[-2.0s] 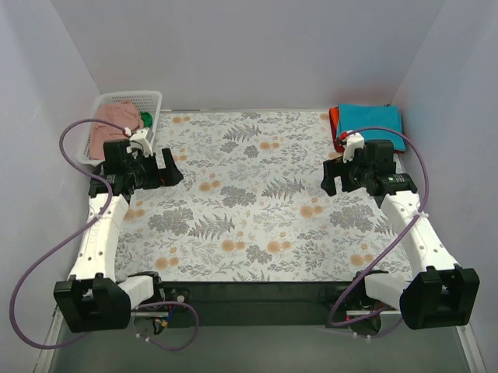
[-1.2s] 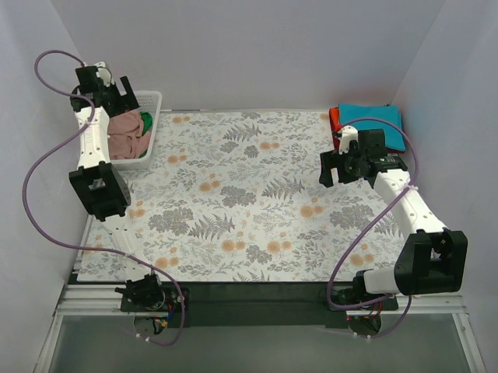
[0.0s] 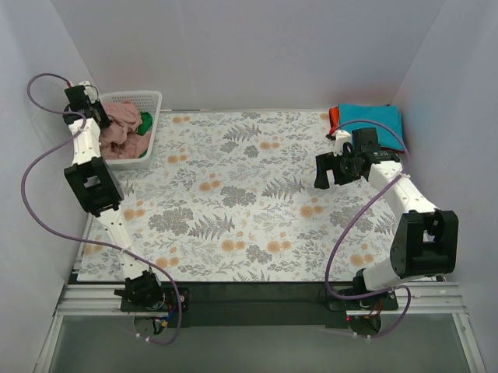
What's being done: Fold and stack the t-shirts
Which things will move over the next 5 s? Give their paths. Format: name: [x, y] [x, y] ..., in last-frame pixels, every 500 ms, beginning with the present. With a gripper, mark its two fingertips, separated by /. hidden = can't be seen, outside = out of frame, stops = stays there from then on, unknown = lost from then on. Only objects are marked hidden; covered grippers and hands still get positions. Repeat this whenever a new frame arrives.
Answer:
pink t-shirt: [122, 131] [124, 94] [186, 83] [261, 160] [270, 192] [271, 194] [271, 194] [268, 171] [271, 97] [255, 171] [253, 180]
robot's left gripper: [105, 124]/[108, 123] [85, 51]/[88, 50] [178, 6]/[181, 6] [169, 109]/[185, 108] [209, 180]/[221, 187] [199, 207]/[215, 215] [206, 196]/[208, 197] [198, 119]/[200, 119] [175, 39]/[178, 39] [174, 174]/[187, 181] [169, 182]/[182, 188]
robot's right gripper: [316, 185]/[336, 179] [316, 185]/[337, 179] [320, 181]/[341, 175] [333, 178]/[354, 172] [328, 190]/[344, 186] [304, 209]/[317, 200] [312, 191]/[312, 191] [329, 107]/[329, 107] [359, 51]/[359, 51] [316, 208]/[328, 184] [300, 197]/[309, 177]

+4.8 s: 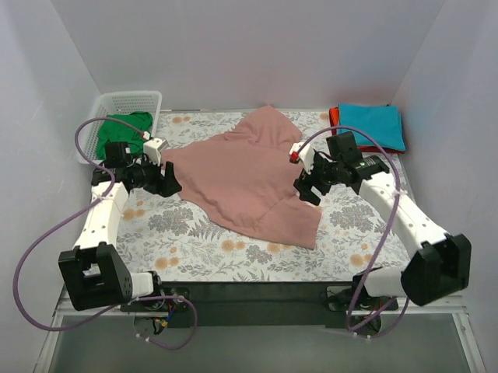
pink t-shirt: [253, 180] [253, 180] [253, 180] [242, 200] [238, 208] [238, 210] [246, 229] stops
robot's left gripper: [169, 182]/[182, 188] [216, 187]/[227, 195] [227, 203]/[232, 208] [181, 225]/[185, 229] [184, 200]/[190, 204] [200, 208]/[206, 213] [206, 231]/[210, 237] [183, 177]/[195, 182] [181, 170]/[196, 173] [183, 161]/[199, 164] [191, 164]/[198, 165]
robot's right gripper: [300, 197]/[309, 177] [315, 150]/[321, 146] [318, 172]/[321, 170] [334, 203]/[335, 202] [319, 178]/[320, 176] [310, 193]/[311, 192] [333, 231]/[334, 229] [312, 169]/[316, 164] [315, 163]/[321, 157] [320, 164]/[320, 163] [321, 164]/[321, 164]

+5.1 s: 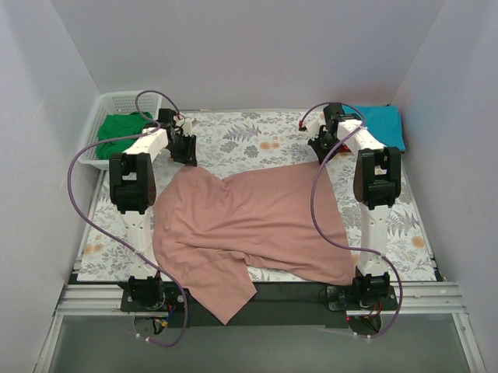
pink t-shirt: [247, 232] [248, 229] [249, 239] [249, 242] [249, 242] [249, 239] [251, 219] [252, 169] [249, 130] [272, 178] [277, 213]
robot's left gripper: [192, 164]/[197, 165] [198, 168]/[199, 168] [183, 221]/[188, 230] [178, 214]/[184, 218] [174, 225]/[181, 227] [179, 222]/[180, 222] [171, 175]/[173, 176] [155, 118]/[157, 119] [115, 68]/[118, 69] [13, 80]/[20, 81] [100, 111]/[104, 112]
robot's right gripper: [322, 164]/[322, 164] [331, 167]/[331, 167] [337, 185]/[337, 185] [337, 193]/[337, 193] [337, 193]/[337, 193] [337, 192]/[337, 192] [340, 177]/[340, 177] [353, 130]/[353, 130] [390, 76]/[390, 76] [489, 62]/[489, 62] [430, 76]/[430, 76]

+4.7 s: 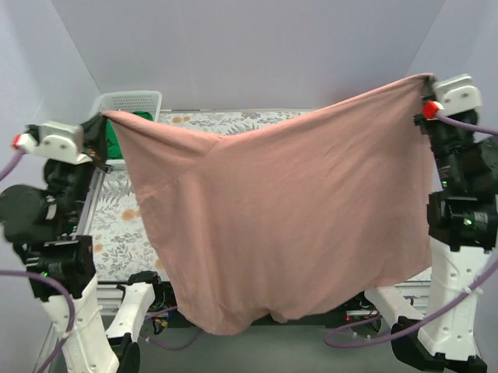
pink t-shirt: [284, 206] [271, 218] [263, 207] [260, 195] [259, 196] [259, 196] [258, 196] [258, 196] [255, 201] [249, 209] [250, 211]
robot's left gripper: [101, 111]/[105, 112] [159, 166]/[161, 166] [167, 133]/[169, 133] [164, 116]/[178, 117] [174, 181]/[184, 183] [176, 213]/[180, 214] [158, 198]/[161, 198] [184, 206]/[190, 208] [171, 214]/[176, 216] [160, 218]/[166, 219] [163, 228]/[169, 230]
robot's right gripper: [430, 76]/[430, 76] [353, 146]/[353, 146] [345, 130]/[345, 130] [333, 127]/[351, 117] [340, 160]/[349, 154] [342, 203]/[344, 202] [341, 203]/[343, 202] [346, 204]/[347, 203] [344, 220]/[345, 219] [338, 232]/[339, 231] [335, 229]/[336, 228]

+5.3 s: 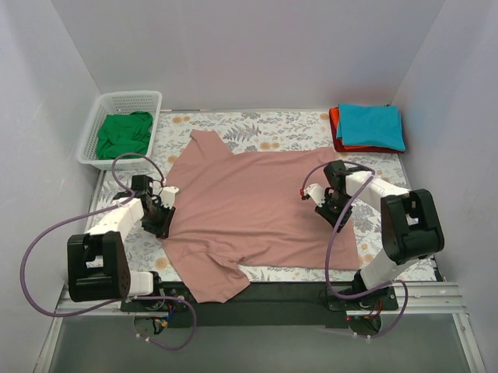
pink t-shirt: [251, 214] [248, 217] [248, 217] [248, 217] [248, 216] [248, 216] [248, 215] [249, 215] [250, 216] [250, 225] [251, 230]
robot's left gripper: [162, 235]/[167, 237] [166, 163]/[179, 166] [180, 146]/[192, 147] [181, 147]/[193, 147] [189, 144]/[201, 145] [189, 137]/[202, 137] [197, 133]/[199, 133] [193, 128]/[195, 128] [187, 138]/[189, 138] [180, 151]/[181, 151] [178, 194]/[180, 195]
robot's right gripper: [337, 231]/[338, 230] [336, 167]/[340, 163] [326, 152]/[331, 150] [321, 153]/[331, 149] [325, 151]/[327, 150] [326, 150]/[326, 150] [326, 150]/[326, 150] [330, 143]/[330, 143] [333, 150]/[333, 150] [337, 161]/[337, 161] [335, 179]/[335, 179]

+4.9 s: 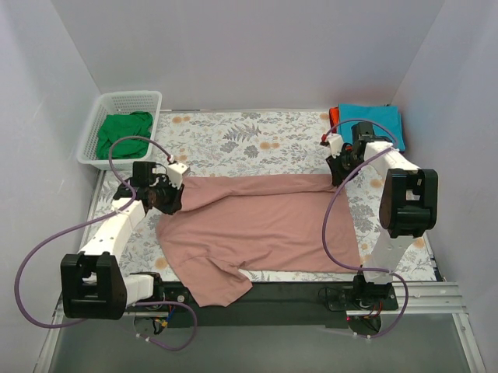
robot's left gripper: [179, 205]/[182, 206] [185, 187]/[193, 191] [201, 187]/[210, 190] [211, 189]/[214, 190] [226, 216]/[232, 222] [186, 203]/[195, 208] [177, 222]/[187, 223] [180, 221]/[188, 221] [181, 226]/[189, 226] [187, 227]/[192, 227] [188, 225]/[190, 226]
robot's right gripper: [334, 184]/[337, 182] [336, 178]/[341, 174] [333, 185]/[341, 180] [335, 190]/[342, 185] [338, 192]/[345, 186] [336, 196]/[340, 189] [337, 201]/[340, 195] [341, 195]/[342, 194] stops

